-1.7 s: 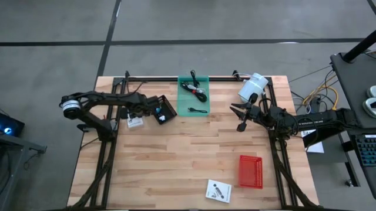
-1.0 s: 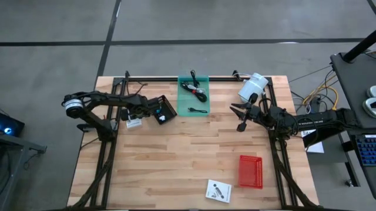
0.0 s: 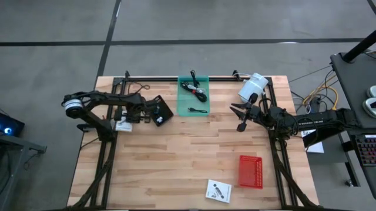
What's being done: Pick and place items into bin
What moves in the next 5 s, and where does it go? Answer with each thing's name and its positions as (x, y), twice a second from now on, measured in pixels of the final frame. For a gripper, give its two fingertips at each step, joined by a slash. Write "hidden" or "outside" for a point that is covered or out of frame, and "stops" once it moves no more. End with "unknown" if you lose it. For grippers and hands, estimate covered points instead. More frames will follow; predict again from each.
small white product box: (125, 121) (145, 113) (165, 106) (172, 126) (183, 133) (183, 129) (183, 129) (183, 129) (183, 130) (186, 130) (189, 130)
robot's left gripper: (133, 121)/(133, 121) (132, 113)/(132, 113) (163, 100)/(163, 100) (169, 134)/(169, 134) (177, 141)/(177, 141) (179, 137)/(179, 137) (178, 135)/(178, 135) (178, 135)/(178, 135) (178, 137)/(178, 137) (178, 136)/(177, 138) (179, 131)/(176, 141)
robot's right gripper: (229, 106)/(230, 104) (229, 106)/(230, 104) (229, 107)/(230, 105) (230, 132)/(229, 129) (213, 137)/(211, 127) (191, 136)/(188, 127) (186, 134)/(181, 126) (183, 131)/(179, 125) (184, 130)/(181, 127) (185, 129)/(185, 129) (197, 125)/(196, 124)

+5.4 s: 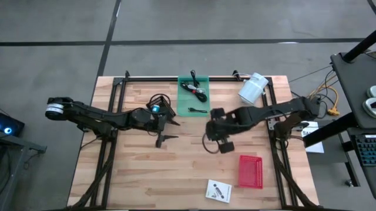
small white product box: hidden hidden (243, 164) (249, 168) (252, 170) (251, 167) (250, 167) (251, 168) stops
robot's right gripper: (213, 133)/(213, 132) (230, 153)/(230, 152) (246, 164)/(247, 163) (252, 167)/(252, 167) (253, 167)/(253, 166) (253, 162)/(253, 161) (253, 162)/(254, 160) (253, 164)/(254, 161) (253, 170)/(254, 166) (247, 169)/(248, 166) (222, 186)/(222, 182)

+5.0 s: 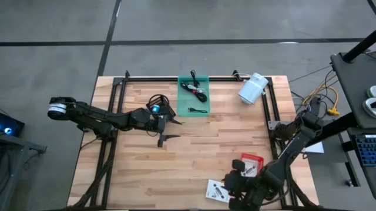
small white product box: (219, 191) (219, 191) (219, 191) (219, 191) (219, 191) (220, 190) (222, 184) (224, 179) (232, 174) (248, 172) (255, 168)
robot's right gripper: (222, 186)/(222, 182) (217, 197)/(217, 189) (211, 208)/(211, 202) (210, 204)/(211, 199) (213, 200)/(213, 196) (214, 202)/(214, 198) (216, 201)/(216, 200) (212, 196)/(212, 196) (223, 174)/(223, 174) (240, 172)/(240, 172) (244, 165)/(244, 165)

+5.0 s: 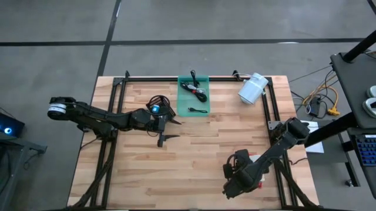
robot's left gripper: (181, 124)/(180, 134) (181, 124)/(180, 134) (181, 124)/(180, 134) (181, 124)/(180, 134) (181, 124)/(180, 134) (181, 124)/(180, 134) (181, 123)/(179, 134) (178, 135)/(174, 145) (180, 126)/(178, 137) (177, 121)/(177, 131) (176, 121)/(176, 131)
robot's right gripper: (244, 165)/(244, 165) (241, 164)/(241, 164) (242, 166)/(242, 166) (242, 166)/(243, 166) (240, 166)/(246, 165) (212, 156)/(215, 152) (206, 169)/(206, 167) (198, 190)/(197, 189) (209, 151)/(208, 149) (227, 135)/(227, 133) (231, 127)/(231, 127)

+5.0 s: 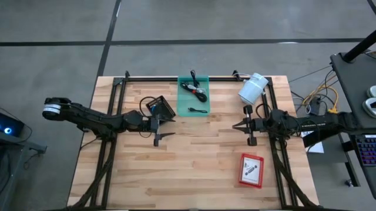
robot's left gripper: (176, 121)/(176, 131) (171, 119)/(171, 129) (164, 117)/(166, 127) (156, 117)/(158, 122) (152, 122)/(152, 122) (149, 128)/(149, 128) stops

